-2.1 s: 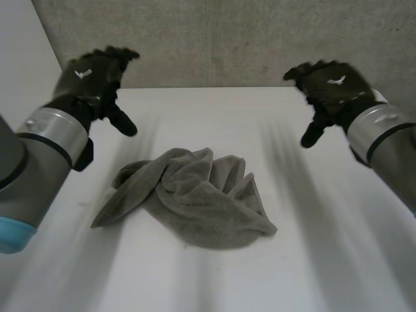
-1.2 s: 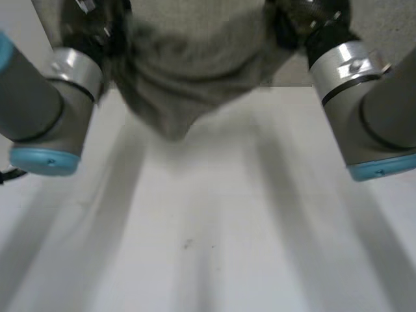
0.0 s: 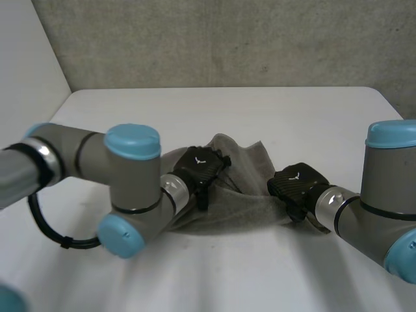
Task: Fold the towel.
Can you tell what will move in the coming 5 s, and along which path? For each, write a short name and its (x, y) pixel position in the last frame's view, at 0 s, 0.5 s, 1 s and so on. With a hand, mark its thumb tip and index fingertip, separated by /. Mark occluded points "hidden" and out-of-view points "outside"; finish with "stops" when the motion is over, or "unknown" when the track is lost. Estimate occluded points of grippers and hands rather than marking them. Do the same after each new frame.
gray towel: (211, 193) (211, 132) (218, 94) (224, 173) (213, 166) (213, 168) (227, 181) (242, 194) (230, 190) (225, 190) (222, 185)
left robot hand: (203, 208)/(229, 162) (170, 116)/(180, 100) (148, 87)/(156, 69) (166, 187)/(177, 157) (157, 152)/(167, 124) (150, 142)/(160, 114) (148, 166)/(157, 140) (146, 190)/(155, 166) (142, 168)/(152, 142) (136, 144)/(149, 119) (133, 142)/(145, 117)
right robot hand: (294, 218)/(272, 193) (302, 145)/(283, 119) (302, 118)/(284, 85) (284, 216)/(264, 172) (264, 231)/(249, 181) (261, 235)/(248, 187) (285, 220)/(270, 187) (309, 205)/(291, 187) (293, 222)/(272, 181) (285, 237)/(261, 185) (302, 221)/(279, 178)

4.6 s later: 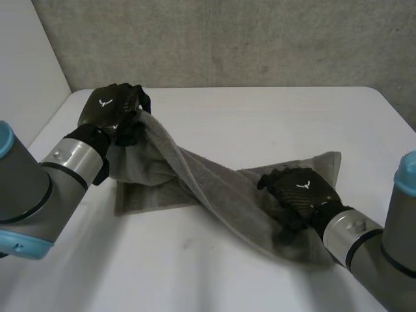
gray towel: (224, 190) (222, 183) (219, 177) (236, 177) (242, 132) (229, 100) (239, 164) (242, 167) (243, 167) (241, 166) (240, 163)
left robot hand: (135, 139)/(148, 114) (132, 142)/(144, 117) (130, 146)/(141, 121) (133, 151)/(143, 129) (127, 120)/(137, 98) (120, 109)/(129, 86) (135, 170)/(145, 146) (140, 165)/(151, 141) stops
right robot hand: (283, 240)/(259, 187) (306, 216)/(284, 176) (329, 193)/(309, 165) (345, 163)/(327, 144) (351, 112)/(334, 93) (340, 118)/(320, 90) (335, 204)/(310, 168) (348, 226)/(325, 184) (342, 225)/(325, 189) (334, 210)/(321, 181) (332, 197)/(321, 178)

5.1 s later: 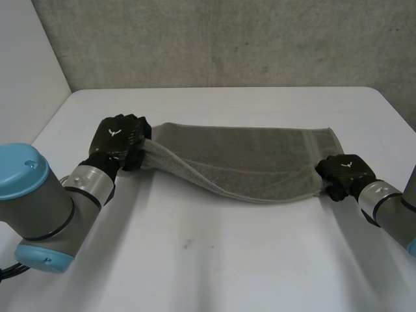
gray towel: (239, 162) (235, 146) (223, 96) (211, 45) (214, 95) (216, 145) (218, 175) (218, 175) (220, 177) (225, 180) (227, 181)
left robot hand: (138, 164)/(149, 140) (131, 155)/(142, 129) (111, 99)/(120, 74) (91, 43)/(98, 19) (103, 107)/(117, 79) (115, 171)/(137, 138) (122, 217)/(152, 181) (117, 231)/(152, 196) (108, 215)/(139, 189) (107, 169)/(127, 152) (108, 135)/(120, 125)
right robot hand: (332, 194)/(321, 177) (377, 122)/(358, 101) (376, 80)/(359, 57) (376, 38)/(361, 13) (366, 101)/(350, 79) (356, 165)/(338, 145) (350, 204)/(332, 185) (349, 206)/(331, 187) (356, 193)/(337, 175) (373, 157)/(353, 143) (376, 131)/(358, 119)

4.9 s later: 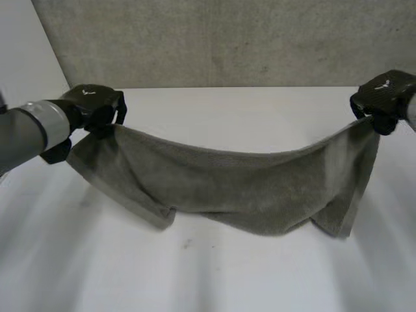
gray towel: (228, 184) (220, 155) (221, 147) (239, 192) (232, 184) (229, 179) (229, 177) (228, 176) (261, 179) (272, 182) (256, 186)
left robot hand: (108, 133)/(120, 123) (112, 150)/(123, 137) (111, 178)/(124, 162) (100, 228)/(120, 208) (128, 169)/(145, 153) (136, 158)/(159, 125) (135, 168)/(160, 114) (129, 175)/(147, 112) (127, 176)/(143, 111) stops
right robot hand: (380, 129)/(361, 118) (353, 144)/(336, 132) (355, 172)/(338, 160) (411, 210)/(393, 203) (358, 154)/(344, 141) (351, 136)/(334, 98) (356, 169)/(335, 123) (359, 193)/(343, 167) (397, 185)/(390, 167) (315, 156)/(298, 133) (269, 174)/(241, 131)

